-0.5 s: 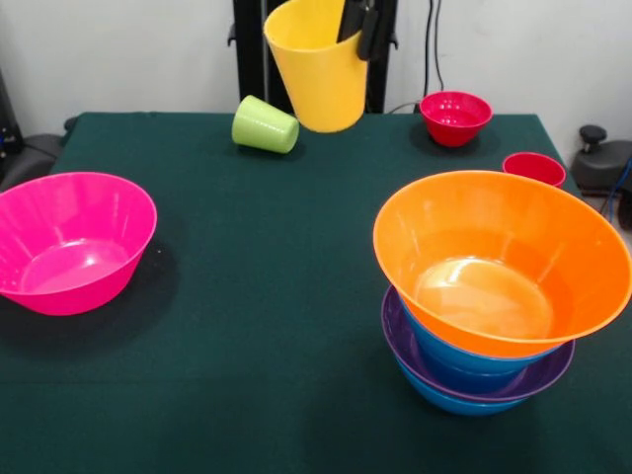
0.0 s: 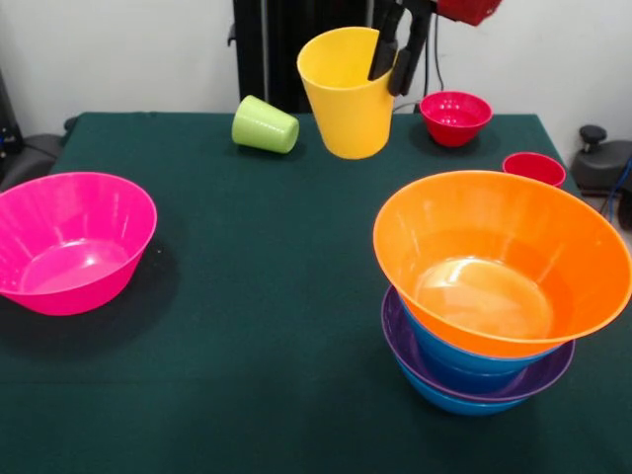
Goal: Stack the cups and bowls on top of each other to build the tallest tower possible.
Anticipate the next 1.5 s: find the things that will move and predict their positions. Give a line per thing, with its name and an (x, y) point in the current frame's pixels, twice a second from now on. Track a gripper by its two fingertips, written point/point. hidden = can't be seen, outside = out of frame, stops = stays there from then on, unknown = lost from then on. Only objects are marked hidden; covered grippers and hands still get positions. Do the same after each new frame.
yellow cup: (349, 92) (361, 107) (363, 115) (369, 110)
gripper: (383, 84)/(383, 84) (401, 104)/(401, 104) (403, 113)/(403, 113) (409, 104)/(409, 104)

